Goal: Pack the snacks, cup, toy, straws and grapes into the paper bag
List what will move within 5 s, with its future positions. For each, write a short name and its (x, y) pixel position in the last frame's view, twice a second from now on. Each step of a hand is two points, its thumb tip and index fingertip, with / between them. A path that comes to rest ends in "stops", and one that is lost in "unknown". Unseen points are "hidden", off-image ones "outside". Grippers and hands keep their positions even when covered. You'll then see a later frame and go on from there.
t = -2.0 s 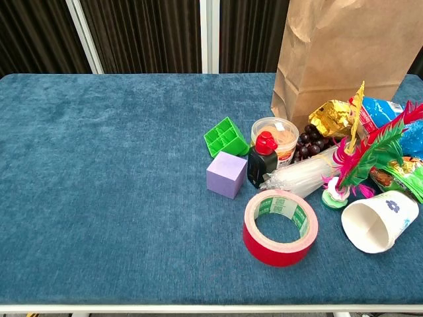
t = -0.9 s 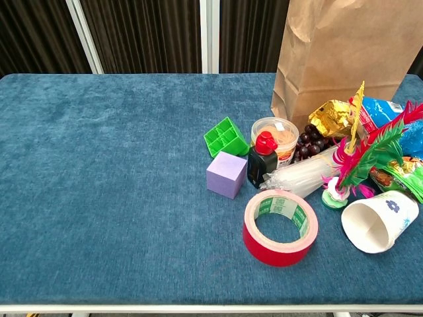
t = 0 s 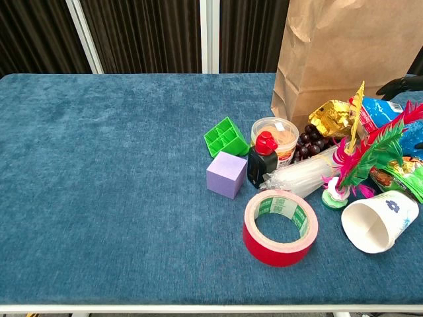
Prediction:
blue snack bag: (393, 125) (391, 130) (401, 96) (418, 17) hidden hidden hidden hidden hidden hidden hidden
right robot hand: (414, 147)/(382, 100) (404, 143)/(383, 108) outside outside outside outside outside outside outside outside outside

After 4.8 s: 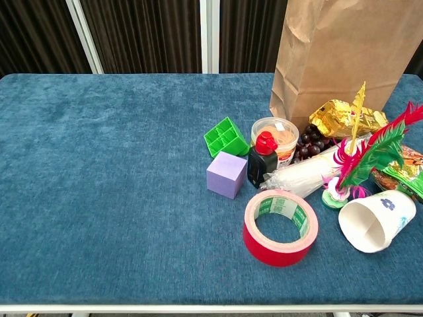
right robot hand: outside (422, 56)/(390, 25) outside (422, 195)/(410, 137) (422, 199)/(399, 139) (420, 199)/(391, 150) (422, 200)/(405, 150) outside outside outside outside

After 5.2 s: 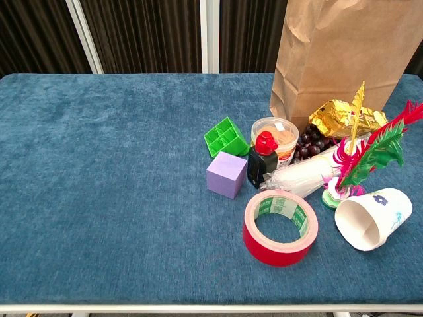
white paper cup: (373, 219) (373, 219) (373, 219) (373, 219) (373, 219) (373, 219) (373, 219) (373, 219) (373, 219) (375, 218) (396, 186)
right robot hand: outside outside outside outside outside outside outside (416, 226)/(381, 186) (401, 230)/(365, 192) (391, 235)/(359, 196) (416, 201)/(385, 162)

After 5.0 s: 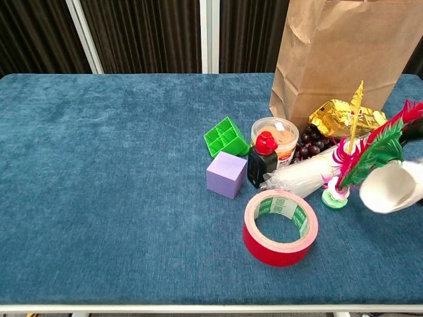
right robot hand: (416, 201)/(385, 162) outside outside outside outside outside outside outside outside (383, 192)/(361, 139) (368, 195)/(344, 143)

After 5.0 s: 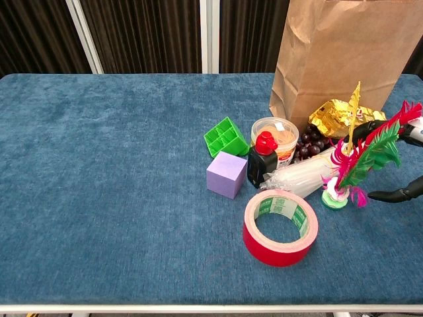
feather shuttlecock toy: (362, 154) (356, 154) (351, 150) (355, 120) (360, 53) hidden hidden hidden hidden hidden hidden
right robot hand: (368, 195)/(344, 143) (348, 185)/(334, 153) (333, 170)/(332, 153) (336, 139)/(334, 122) (343, 66)/(342, 45) outside outside outside outside outside (329, 33)/(313, 19)

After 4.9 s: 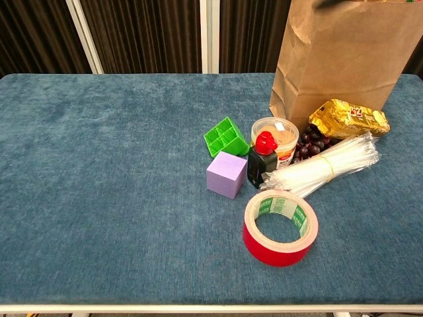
bundle of wrapped straws: (320, 168) (320, 168) (320, 168) (320, 168) (320, 169) (321, 170) (321, 170) (322, 170) (327, 171) (325, 148) (304, 79)
gold foil snack pack: (349, 120) (349, 120) (349, 120) (345, 121) (342, 120) (344, 121) (346, 118) (347, 118) (348, 120) (350, 122) (355, 129)
right robot hand: (315, 7)/(304, 0) (382, 136)/(349, 96) (377, 178)/(332, 138) (355, 185)/(312, 150) (343, 187)/(302, 155) (341, 191)/(299, 157) (342, 185)/(301, 152) (334, 187)/(300, 160) (329, 187)/(302, 166) (324, 163)/(302, 140) (306, 98)/(291, 63)

